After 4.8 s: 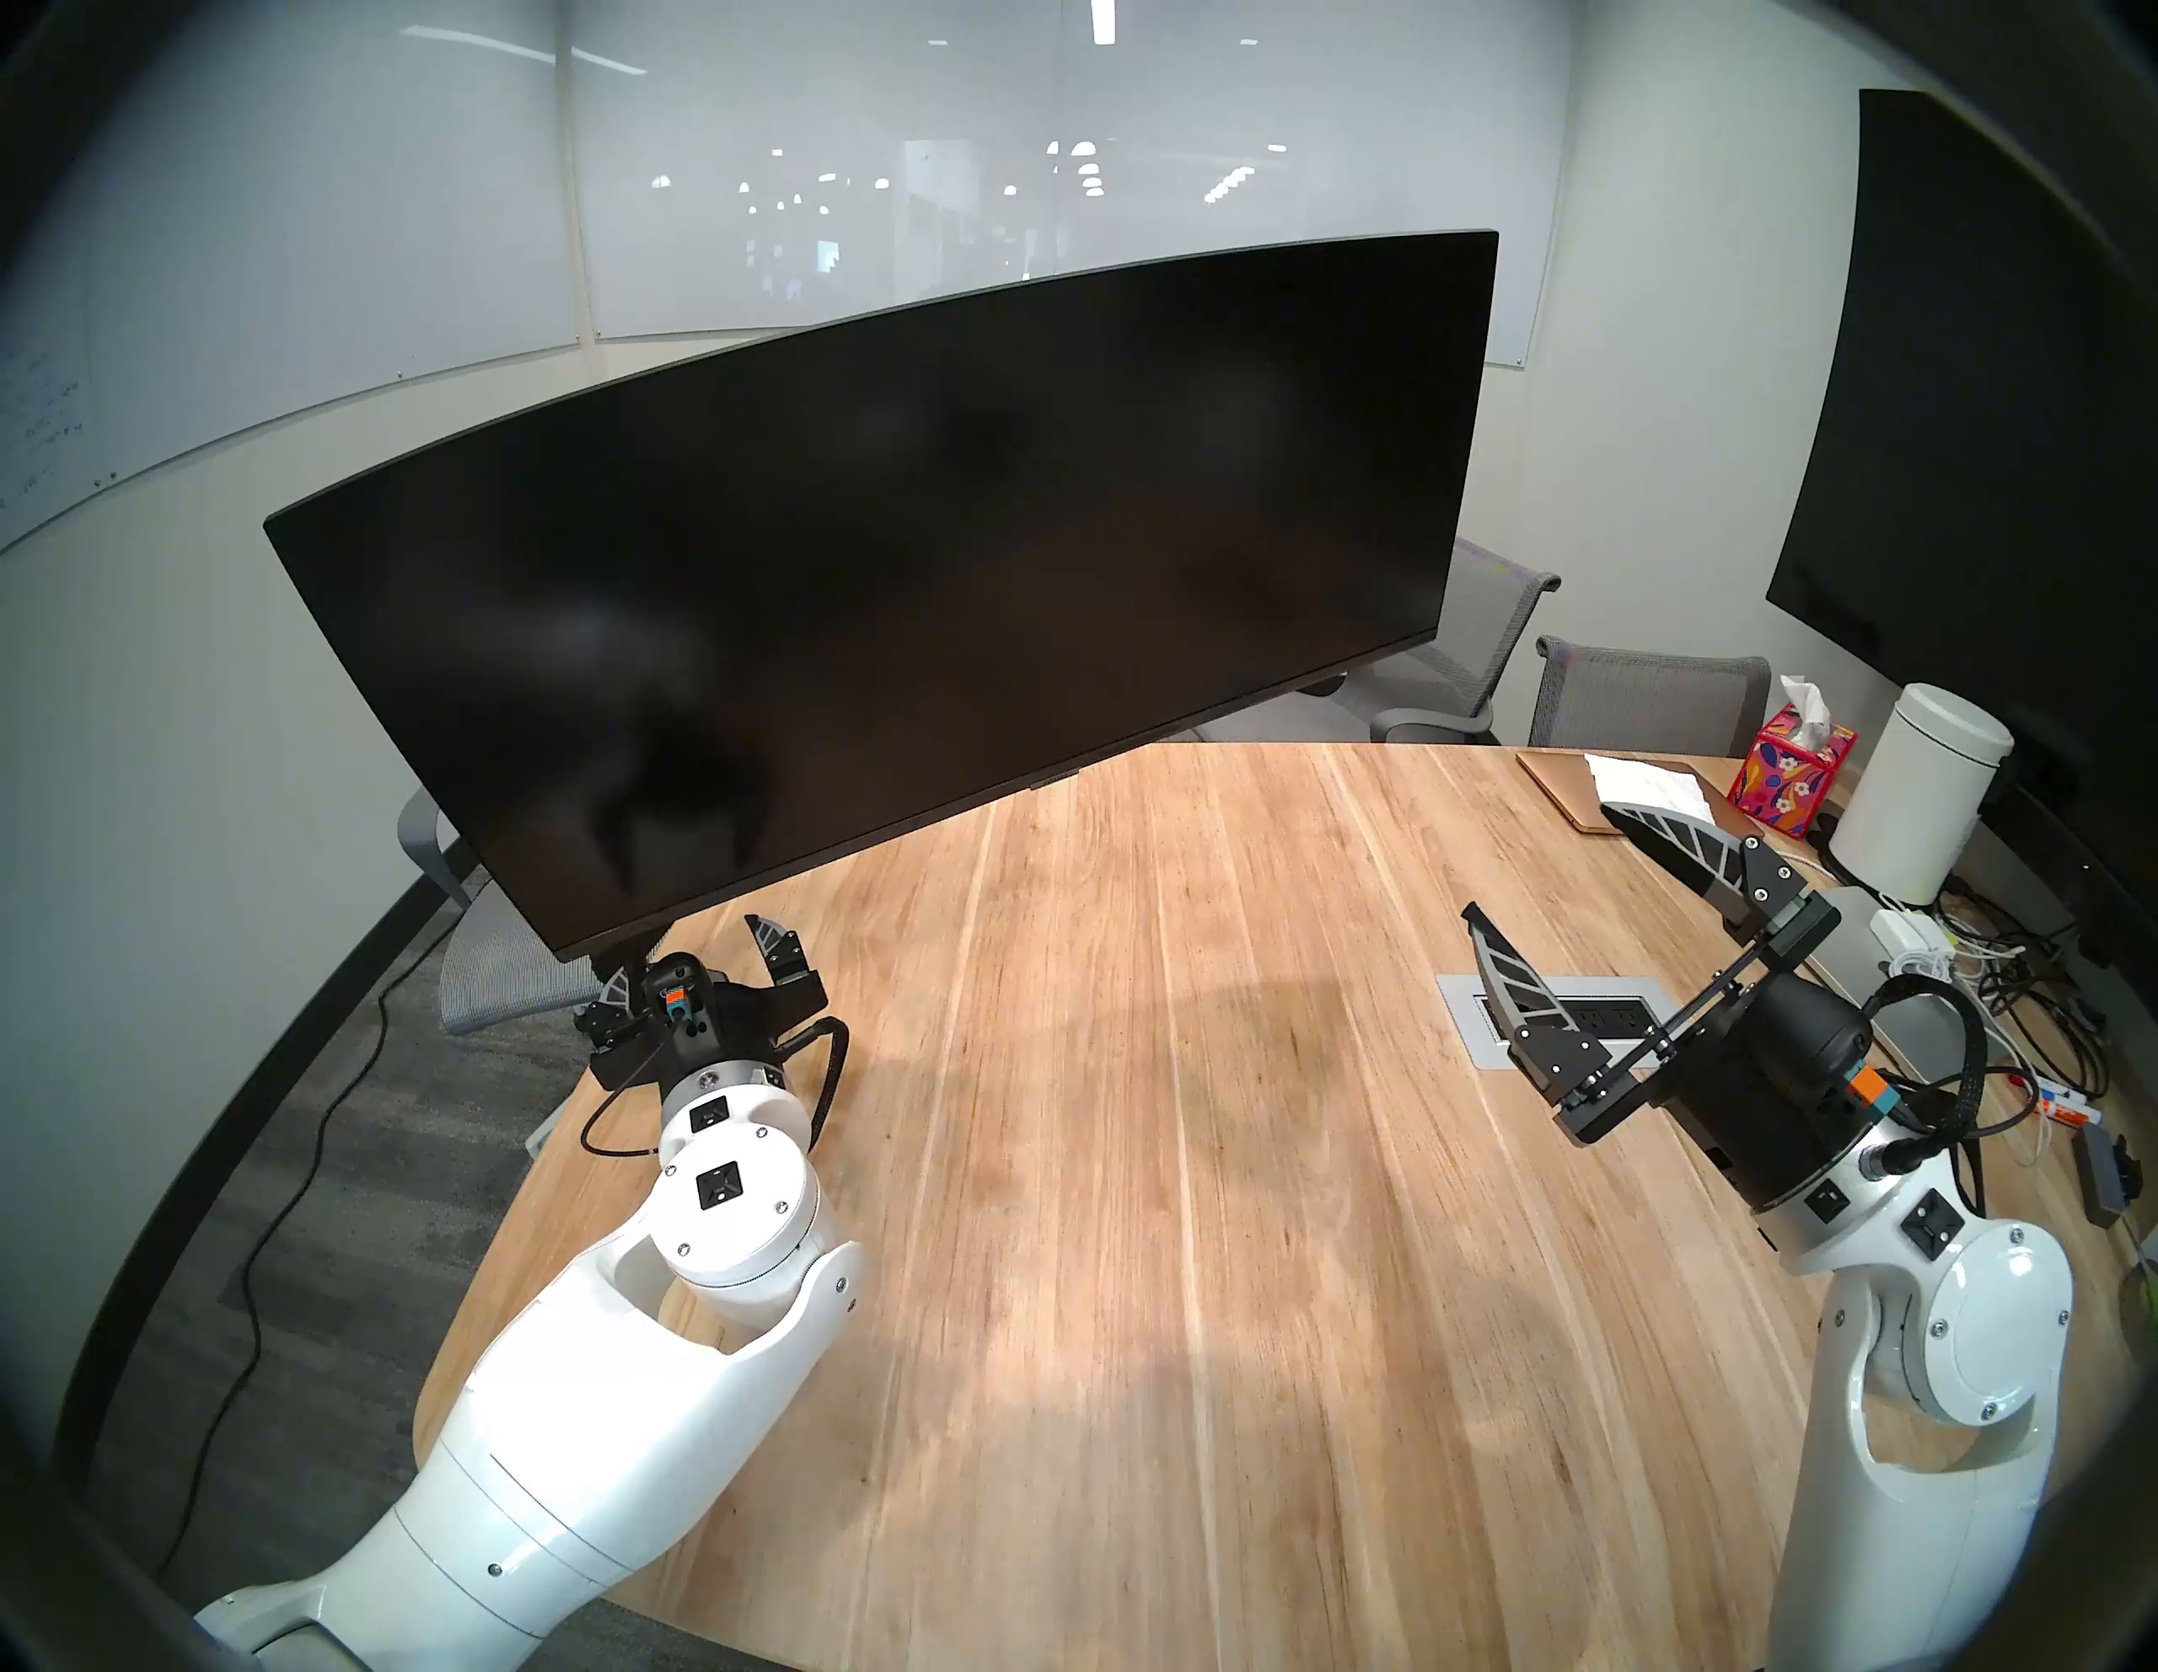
robot's left gripper: (641, 956)/(746, 916) (646, 969)/(749, 928) (652, 957)/(759, 922) (662, 934)/(771, 909) (659, 962)/(766, 937) (623, 1042)/(732, 1011) (605, 1077)/(716, 1047) (612, 1052)/(720, 1024) (618, 1035)/(725, 1007) (618, 1016)/(720, 989) (621, 989)/(722, 960)

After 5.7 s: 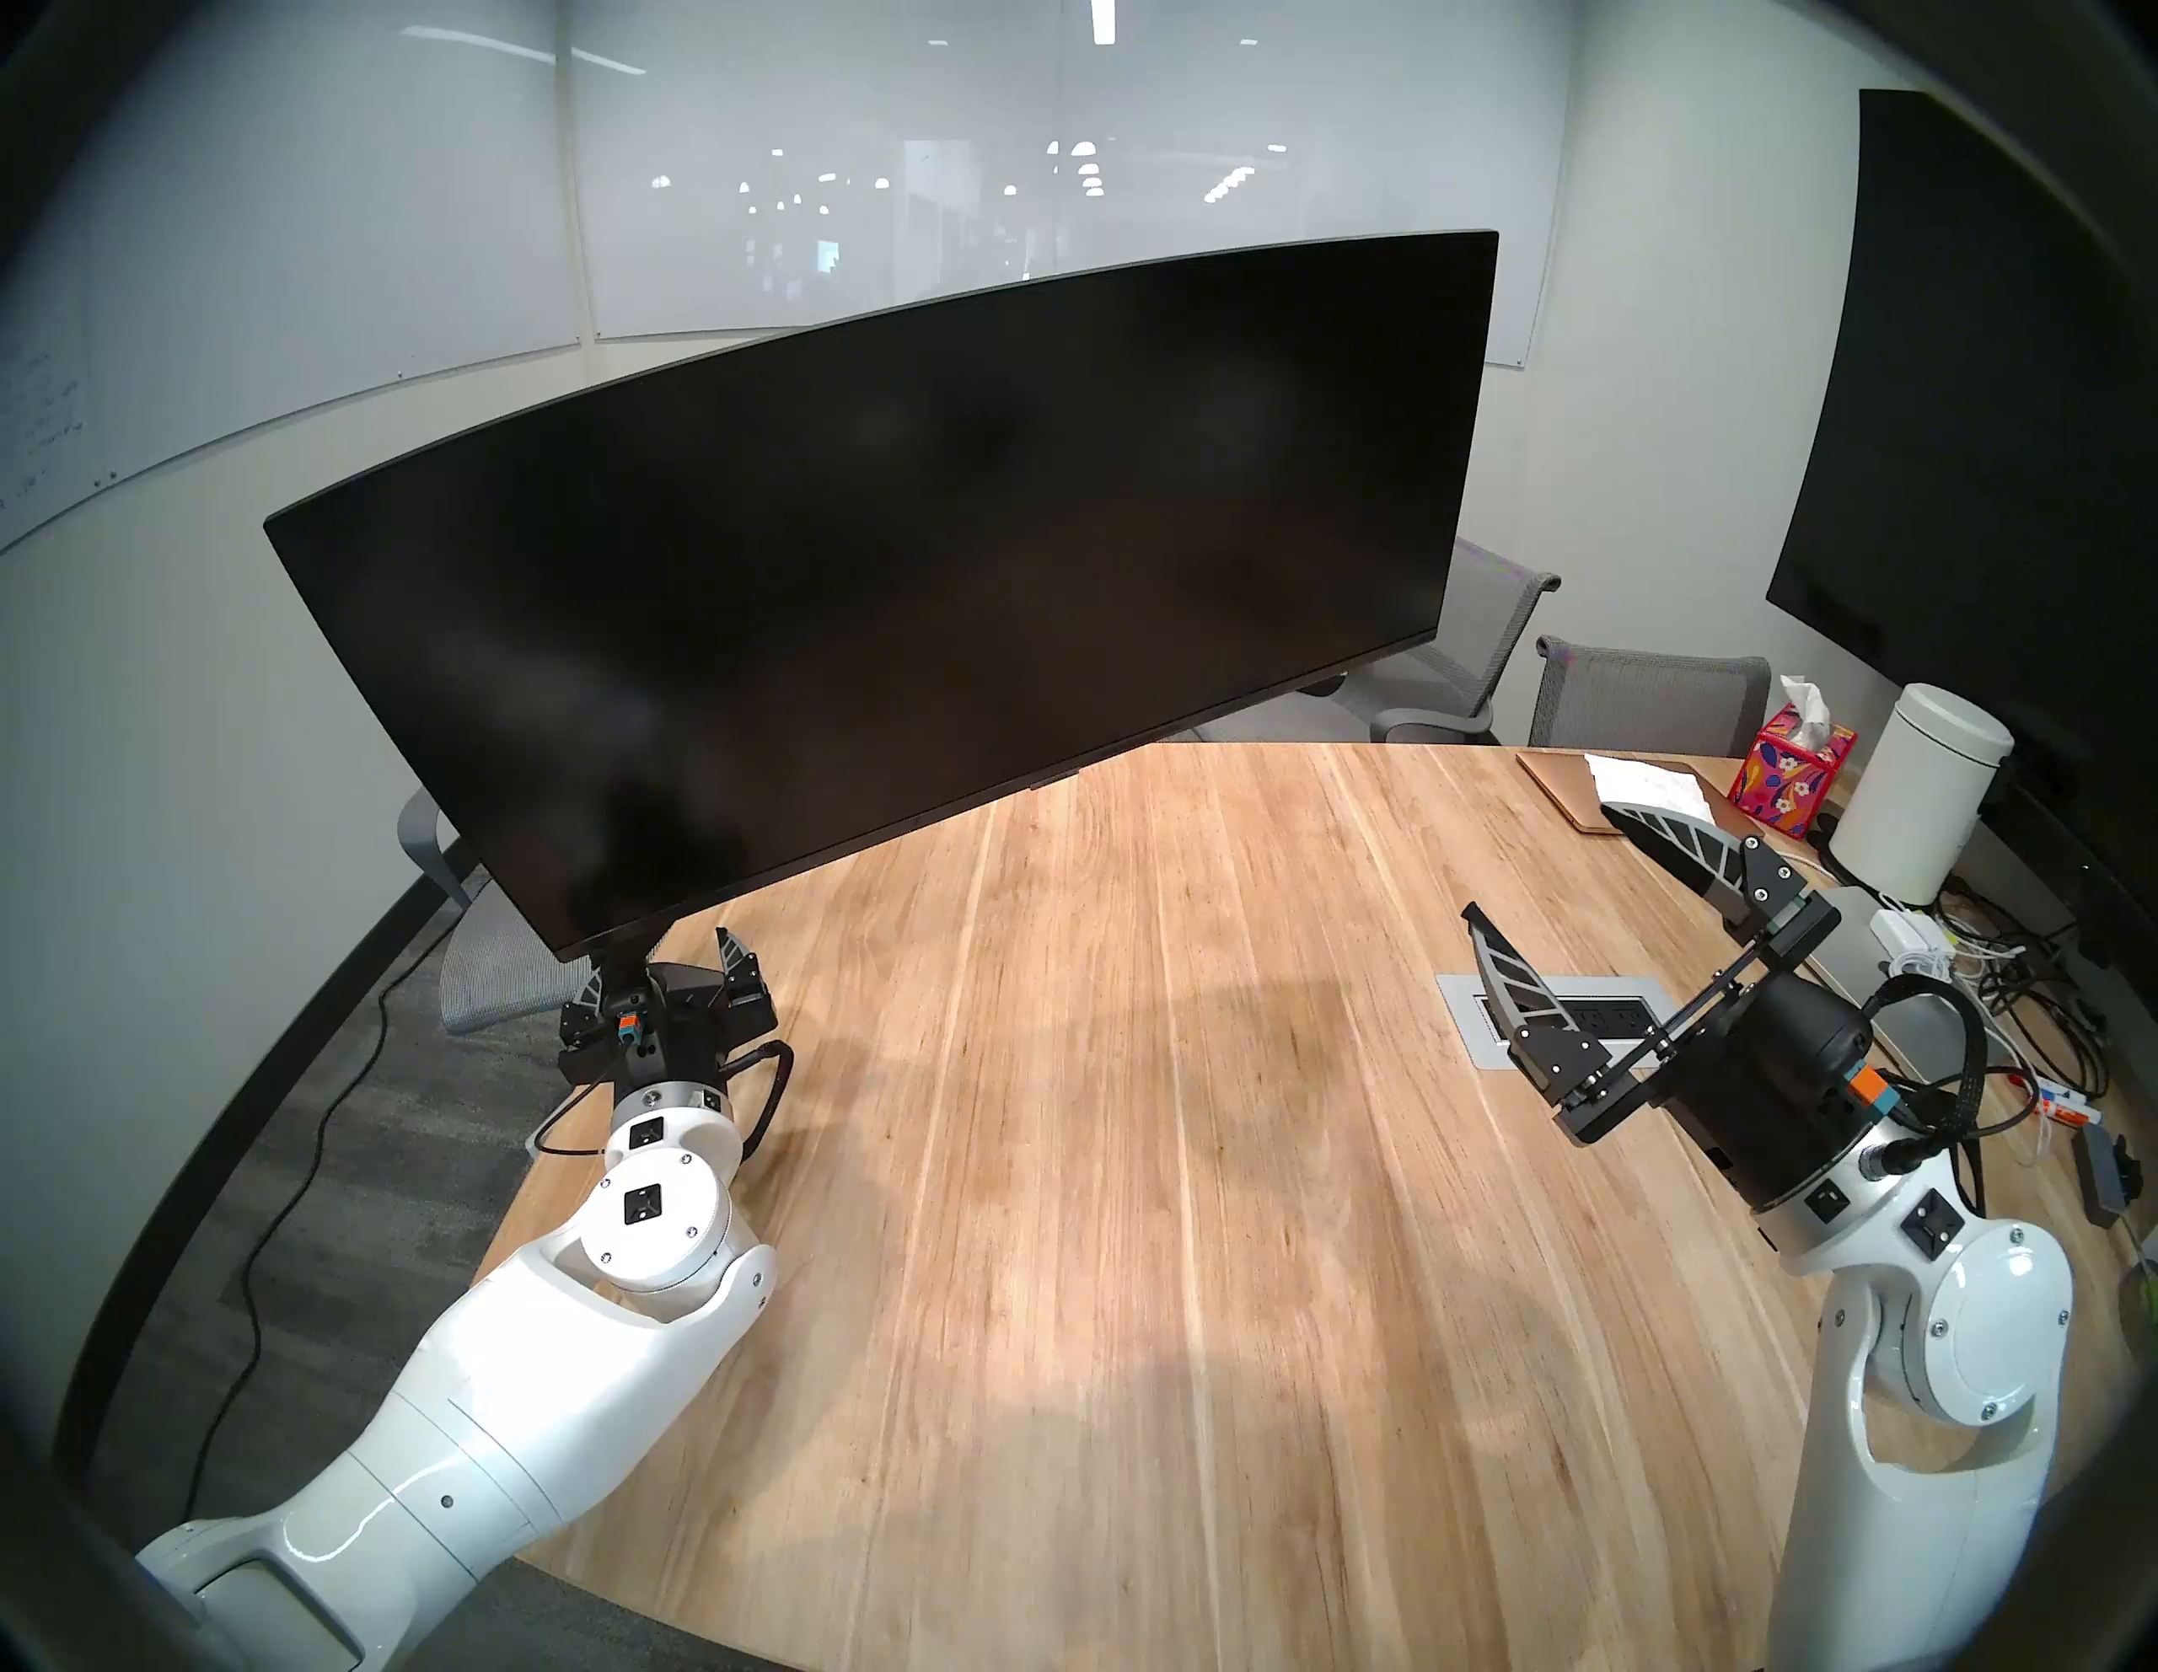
robot's left gripper: (617, 953)/(716, 925) (626, 956)/(722, 927) (631, 947)/(726, 918) (617, 923)/(714, 896) (605, 918)/(703, 891) (594, 909)/(692, 882) (573, 892)/(672, 863) (568, 883)/(667, 855) (558, 872)/(658, 846) stops

